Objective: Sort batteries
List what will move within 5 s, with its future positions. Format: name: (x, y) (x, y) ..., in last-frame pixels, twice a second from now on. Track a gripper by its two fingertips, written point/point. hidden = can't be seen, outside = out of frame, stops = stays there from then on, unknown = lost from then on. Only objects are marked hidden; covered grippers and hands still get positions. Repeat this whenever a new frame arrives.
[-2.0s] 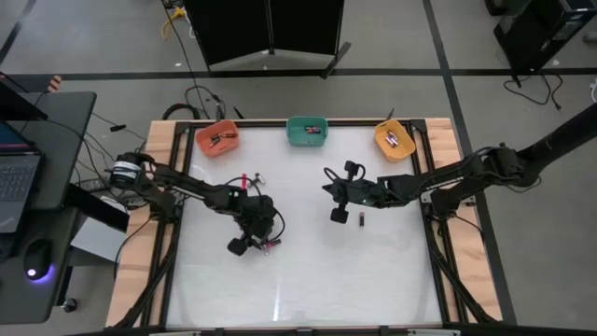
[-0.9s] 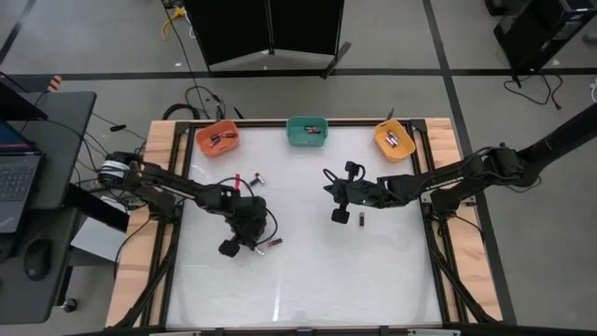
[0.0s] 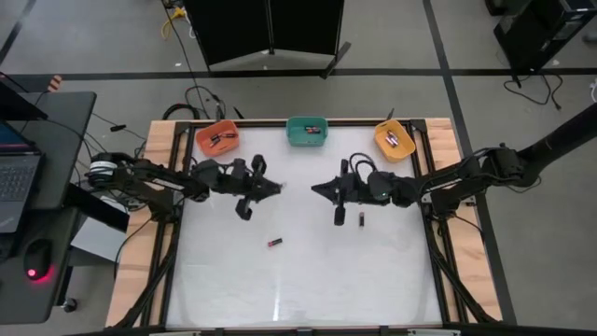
silver battery: (282, 187) (295, 169) (306, 170) (309, 169) (309, 169) (309, 168) (310, 163) (314, 157) hidden hidden hidden
robot's left gripper: (281, 188)/(280, 190) (293, 170)/(293, 173) (307, 169)/(307, 172) (307, 170)/(307, 173) (308, 169)/(308, 174) (309, 172)/(309, 177) (309, 171)/(309, 176) (307, 173)/(308, 178) (296, 174)/(296, 174) (289, 174)/(289, 174) (289, 174)/(289, 174)
robot's right gripper: (312, 188)/(312, 187) (306, 179)/(307, 171) (306, 174)/(308, 163) (307, 170)/(308, 165) (307, 170)/(308, 166) (307, 167)/(308, 163) (307, 164)/(308, 160) (317, 153)/(319, 149) (351, 140)/(353, 138) (377, 138)/(380, 136) (384, 144)/(387, 142)

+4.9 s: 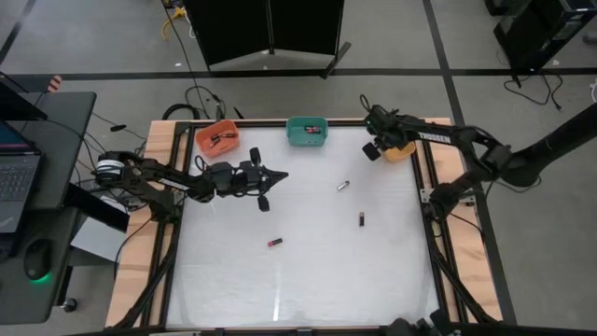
robot's right gripper: (383, 142)/(386, 140) (385, 145)/(388, 143) (383, 148)/(387, 145) (388, 140)/(389, 139) (344, 162)/(344, 162) (331, 183)/(331, 181) (338, 193)/(339, 185) (343, 193)/(342, 184) (343, 191)/(343, 189) (323, 188)/(323, 185) (327, 145)/(328, 143)

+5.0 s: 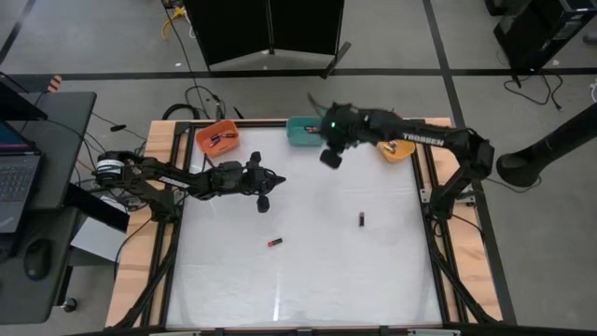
robot's left gripper: (286, 179)/(286, 180) (285, 180)/(285, 181) (285, 180)/(285, 181) (285, 180)/(285, 181) (285, 180)/(285, 181) (285, 180)/(285, 181) (285, 180)/(285, 181) (284, 180)/(284, 180) (269, 181)/(270, 182) (249, 191)/(249, 192) (246, 189)/(248, 194)
robot's right gripper: (327, 145)/(328, 143) (372, 134)/(374, 132) (385, 143)/(387, 141) (381, 148)/(383, 146) (381, 149)/(385, 147) (381, 149)/(387, 145) (381, 141)/(385, 138) (353, 157)/(354, 157) (336, 172)/(336, 171) (321, 185)/(321, 184) (320, 185)/(320, 185)

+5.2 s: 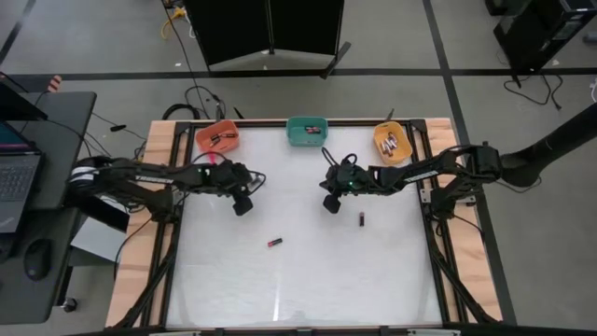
robot's left gripper: (247, 185)/(250, 192) (248, 180)/(253, 188) (250, 182)/(254, 190) (251, 189)/(253, 192) (250, 198)/(250, 200) (239, 161)/(240, 163) (211, 141)/(213, 142) (214, 146)/(216, 147) (215, 147)/(217, 148) (219, 144)/(223, 148) (235, 136)/(236, 137)

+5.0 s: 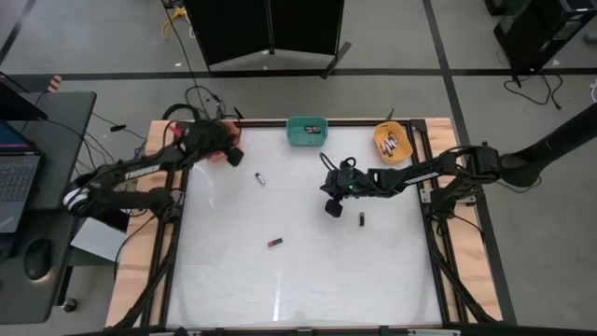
robot's left gripper: (235, 136)/(236, 137) (250, 165)/(250, 165) (252, 173)/(252, 173) stops
robot's right gripper: (321, 189)/(321, 188) (307, 201)/(307, 200) (295, 217)/(295, 216) (282, 234)/(281, 226) (282, 237)/(281, 228) (282, 248)/(282, 239) (278, 248)/(278, 238) (271, 239)/(271, 230) (275, 242)/(274, 232) (278, 247)/(277, 238) (277, 243)/(277, 240)

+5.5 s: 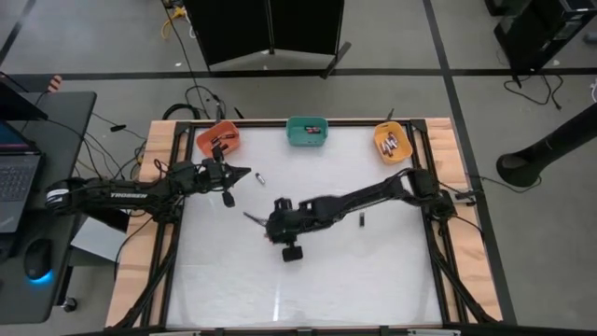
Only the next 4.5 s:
red and black battery: (271, 234) hidden hidden hidden hidden hidden hidden (312, 139) stops
robot's right gripper: (274, 236)/(273, 233) (291, 175)/(291, 172) (309, 134)/(310, 131) (311, 133)/(312, 130) (311, 135)/(312, 133) (312, 136)/(314, 129) (308, 137)/(308, 136) (317, 179)/(317, 179) (351, 216)/(351, 216) (361, 223)/(364, 222)

